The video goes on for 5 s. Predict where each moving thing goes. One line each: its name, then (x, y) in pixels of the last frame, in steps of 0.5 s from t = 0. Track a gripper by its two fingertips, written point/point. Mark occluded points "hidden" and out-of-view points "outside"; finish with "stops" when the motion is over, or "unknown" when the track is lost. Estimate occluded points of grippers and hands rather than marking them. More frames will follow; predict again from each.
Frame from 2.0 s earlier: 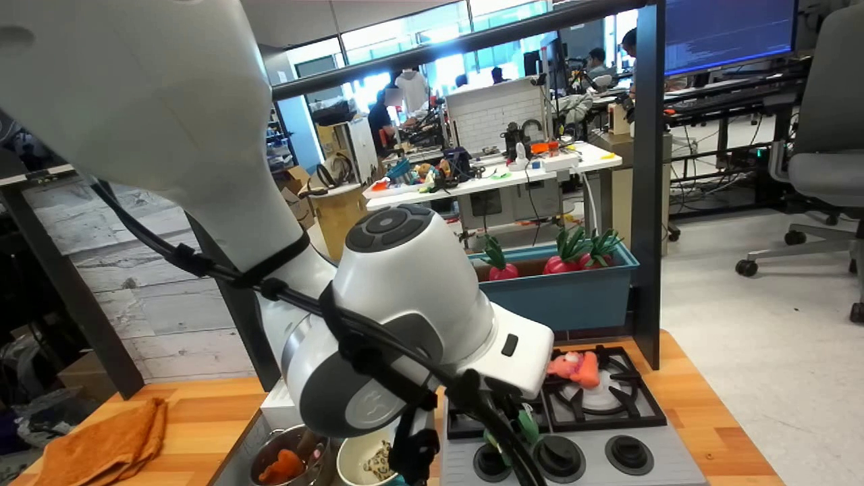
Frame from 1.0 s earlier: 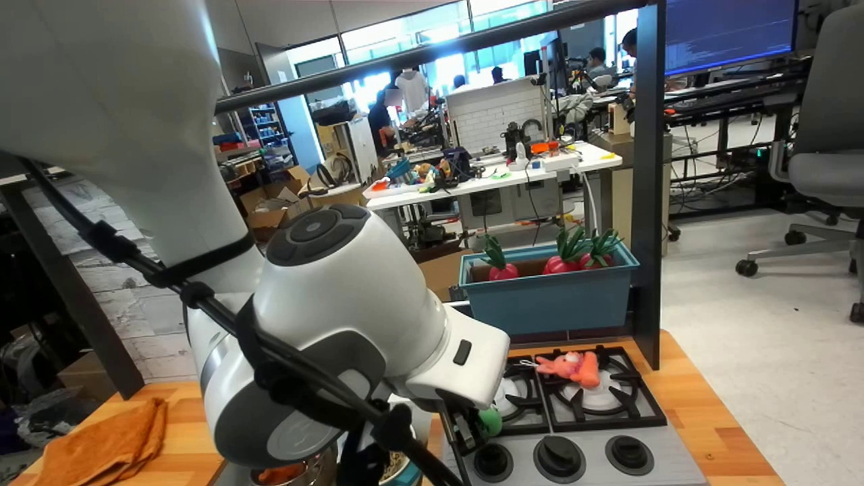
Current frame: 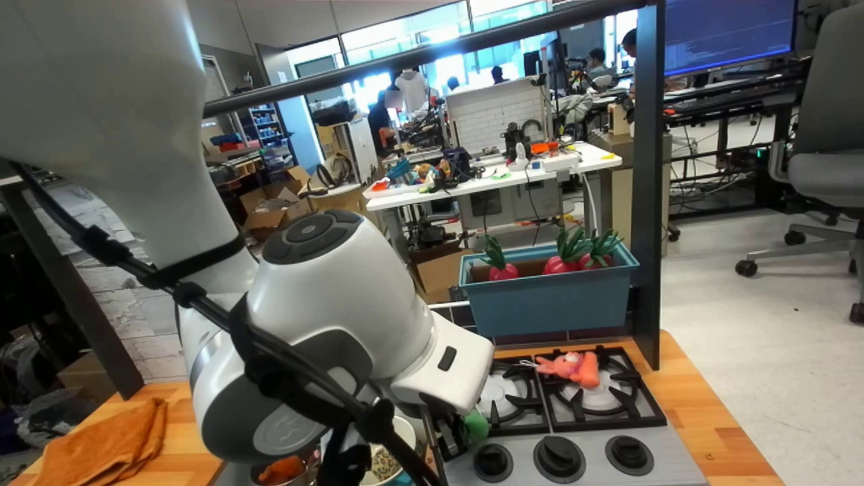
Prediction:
green and yellow plush toy: (466, 429) (375, 375) (356, 404) (365, 443) stops
gripper: (461, 433)/(460, 429) (356, 371)/(355, 368) (349, 388)/(347, 377) (370, 399)/(367, 358) (463, 363)/(458, 308) (564, 370)/(557, 309) (571, 372)/(569, 323) (577, 387)/(578, 346) (577, 385)/(578, 348) (576, 384)/(577, 347) (558, 381)/(558, 367)

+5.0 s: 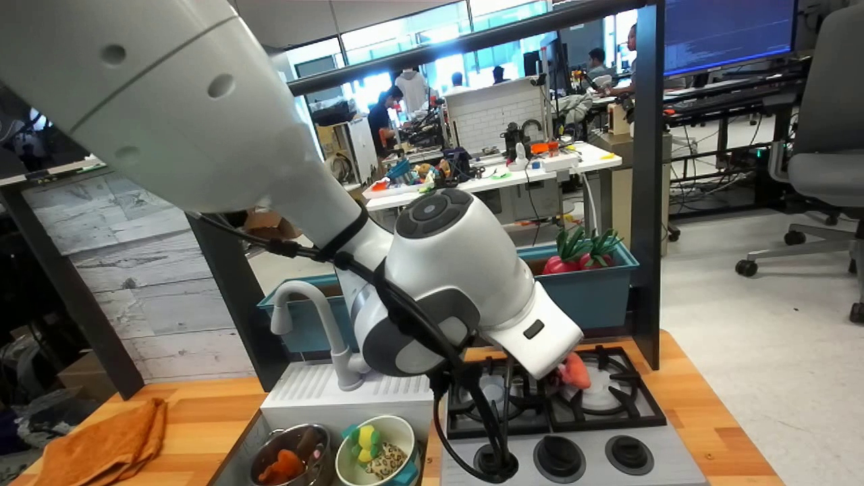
pink plush toy: (563, 370) (472, 382) (381, 394) (334, 432) (347, 458) (354, 464) stops
gripper: (558, 381)/(558, 367) (521, 373)/(521, 364) (390, 380)/(391, 372) (331, 441)/(333, 432) (336, 472)/(339, 447) (336, 472)/(337, 424) outside/(213, 432) outside outside outside/(194, 485) (191, 444)/(172, 433)

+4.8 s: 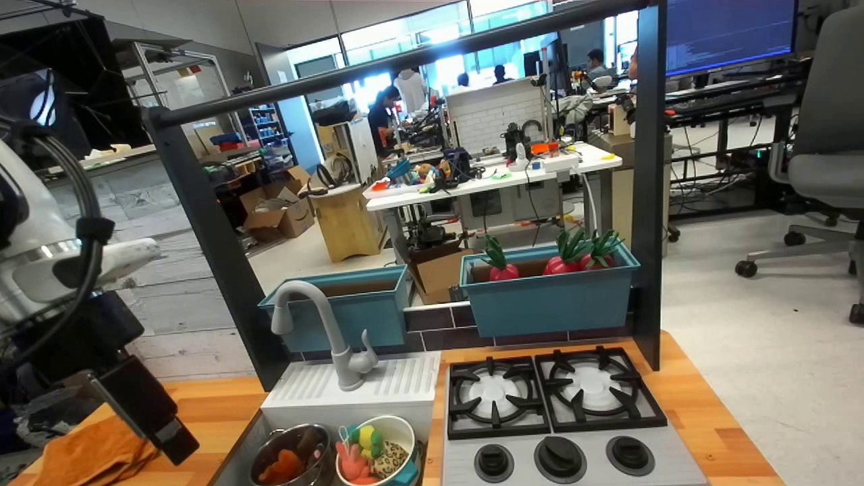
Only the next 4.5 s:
gripper: (191, 452)/(172, 440) (201, 449)/(162, 454) (202, 438)/(139, 452) (181, 404)/(118, 415) (74, 404)/(11, 407) (104, 385)/(48, 383) (134, 389)/(88, 379) (140, 417)/(103, 403) (132, 427)/(88, 419) (151, 447)/(115, 441)

